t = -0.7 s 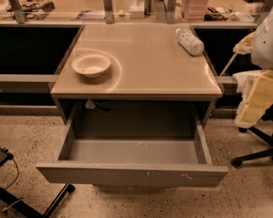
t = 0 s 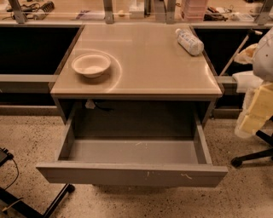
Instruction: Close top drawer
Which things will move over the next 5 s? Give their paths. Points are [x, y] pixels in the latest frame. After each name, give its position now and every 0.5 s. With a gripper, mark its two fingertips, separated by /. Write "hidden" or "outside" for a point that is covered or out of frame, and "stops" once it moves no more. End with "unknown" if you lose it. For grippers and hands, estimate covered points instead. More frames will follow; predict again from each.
gray top drawer: [134, 136] [134, 136] [134, 136] [134, 136] [134, 136] [134, 136] [135, 133] [135, 128] [135, 123] [135, 116] [135, 109]
white robot gripper with yellow fingers: [235, 60]/[240, 134] [231, 99]/[238, 165] [226, 138]/[237, 196] [222, 167]/[234, 216] [217, 173]/[230, 216] [189, 189]/[194, 216] [177, 186]/[177, 216] [179, 175]/[173, 216] [187, 160]/[176, 205] [192, 147]/[177, 194] [191, 140]/[174, 187]

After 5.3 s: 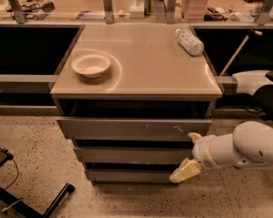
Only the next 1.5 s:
white robot gripper with yellow fingers: [189, 135]/[171, 179] [187, 130]/[169, 172] [184, 125]/[166, 165] [183, 121]/[165, 161]

